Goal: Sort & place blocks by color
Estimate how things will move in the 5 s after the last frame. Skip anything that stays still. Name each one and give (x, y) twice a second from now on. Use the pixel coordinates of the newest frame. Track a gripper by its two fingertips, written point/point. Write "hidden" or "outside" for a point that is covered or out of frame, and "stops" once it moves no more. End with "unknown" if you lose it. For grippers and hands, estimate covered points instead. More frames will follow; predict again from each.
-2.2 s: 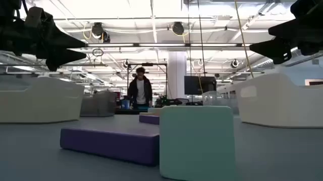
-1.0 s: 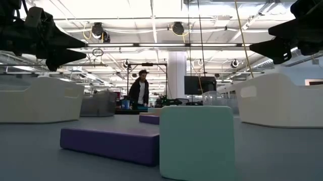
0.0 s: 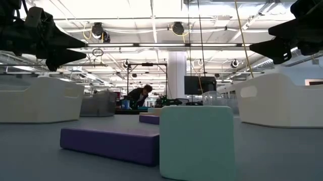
robot's right gripper: (269, 36)/(252, 50) (269, 36)/(252, 50) (267, 21)/(250, 40) outside/(250, 17) outside/(246, 24) outside/(224, 8) (191, 26)/(199, 31) (176, 61)/(179, 65) (164, 93)/(168, 93) (163, 110)/(166, 107) (165, 118)/(169, 117)

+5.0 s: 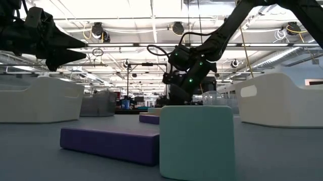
small purple block: hidden hidden (169, 70) (178, 71) (194, 74) (211, 77) (222, 82) (229, 93) hidden hidden hidden
robot's left gripper: (86, 56)/(85, 45) (86, 56)/(85, 45) (86, 56)/(85, 45) (86, 56)/(85, 45) (86, 56)/(85, 45) (86, 56)/(85, 45) (86, 56)/(85, 45) (86, 55)/(85, 45) (87, 39)/(85, 25) (88, 38)/(86, 22) (100, 29)/(94, 9)
robot's right gripper: (165, 118)/(169, 117) (167, 118)/(168, 118) (171, 94)/(172, 95) (166, 24)/(168, 26) (190, 3)/(190, 7) (207, 68)/(209, 69) (230, 86)/(232, 85) (232, 88)/(236, 87) (230, 89)/(237, 86) (218, 79)/(225, 78) (217, 78)/(224, 77)

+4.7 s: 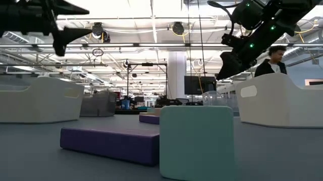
long tan block: hidden hidden hidden hidden hidden (5, 127) (5, 127) (5, 127) (2, 121) (1, 119) (39, 103)
robot's left gripper: (93, 30)/(91, 13) (84, 25)/outside outside outside outside (39, 72)/(37, 72) (21, 92)/(2, 88) (4, 133)/outside (15, 110)/outside (10, 126)/outside (79, 101)/(75, 99)

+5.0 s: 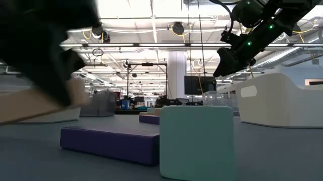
long tan block: (39, 103) (155, 25) (167, 15) (140, 42) (113, 69) (87, 96) (87, 106) (87, 113) stops
robot's left gripper: (79, 101)/(75, 99) (179, 16)/(179, 16) (183, 2)/(186, 1) (136, 25)/(138, 25) (89, 67)/(93, 67) (86, 76)/(94, 76) (103, 51)/(113, 45) (112, 38)/(118, 26) stops
robot's right gripper: (214, 75)/(221, 75) (214, 75)/(221, 75) (214, 74)/(221, 74) (211, 71)/(219, 72) (205, 62)/(213, 64) (195, 59)/(201, 62) (178, 58)/(182, 59) (156, 83)/(164, 84) (148, 100)/(158, 103) (147, 104)/(157, 107) (146, 109)/(154, 110)

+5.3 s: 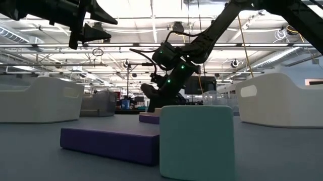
teal block: hidden (152, 101) (155, 32) (182, 13) (245, 48) (307, 83) hidden hidden hidden hidden hidden
robot's left gripper: (112, 36)/(118, 24) (112, 37)/(117, 24) (111, 36)/(116, 22) (112, 35)/(116, 21) (108, 50)/(112, 35) (104, 57)/(107, 41) (92, 27)/outside (14, 25)/outside outside outside outside
robot's right gripper: (149, 114)/(156, 115) (148, 101)/(153, 101) (155, 31)/(158, 34) (182, 12)/(182, 18) (252, 44)/(253, 53) (311, 78)/(314, 85) (320, 67)/(316, 85) (298, 44)/(291, 72) (234, 37)/(245, 62) (236, 37)/(240, 59) (236, 37)/(240, 59)

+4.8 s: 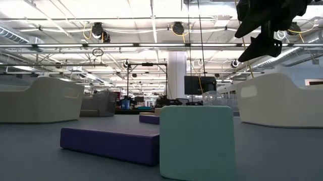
lime green block: hidden hidden hidden hidden (84, 29) (30, 73) hidden hidden hidden hidden hidden
robot's left gripper: outside outside outside outside (97, 36)/(102, 31) (40, 84)/(46, 85) (29, 90)/(48, 94) (39, 67)/(54, 70) (43, 62)/(55, 63) (41, 61)/(52, 62) (41, 61)/(52, 62)
robot's right gripper: (236, 37)/(240, 59) (236, 37)/(240, 59) (235, 36)/(239, 59) (222, 10)/(222, 39) outside/(212, 21) outside/(208, 25) (193, 33)/(200, 50) (171, 64)/(182, 76) (155, 92)/(172, 102) (157, 109)/(174, 112) (166, 117)/(172, 117)

